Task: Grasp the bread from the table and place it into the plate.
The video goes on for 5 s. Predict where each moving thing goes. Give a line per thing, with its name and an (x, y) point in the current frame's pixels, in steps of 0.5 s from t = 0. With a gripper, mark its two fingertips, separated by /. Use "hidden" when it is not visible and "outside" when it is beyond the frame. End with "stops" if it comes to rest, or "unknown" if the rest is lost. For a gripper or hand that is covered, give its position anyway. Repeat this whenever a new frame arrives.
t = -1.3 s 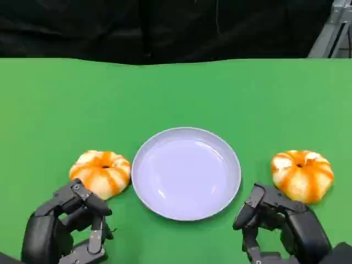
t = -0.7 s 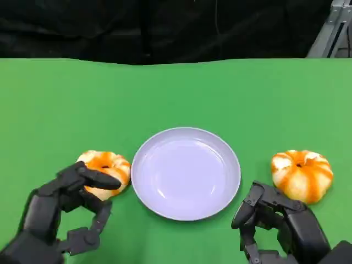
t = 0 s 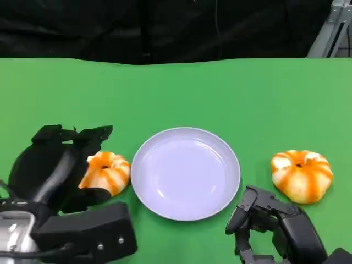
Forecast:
orange-striped bread bun: (101, 174) (101, 174) (101, 174) (121, 161) (141, 148) (165, 150) (178, 173) (179, 186) stops
left gripper: (109, 195)/(112, 129) (107, 195)/(111, 145) (105, 196)/(111, 161) (124, 184)/(130, 151) (143, 172)/(150, 141) (167, 176)/(175, 143) (175, 187)/(191, 146) (172, 182)/(188, 137) (170, 168)/(179, 123) (129, 196)/(138, 168) (109, 223)/(115, 204)

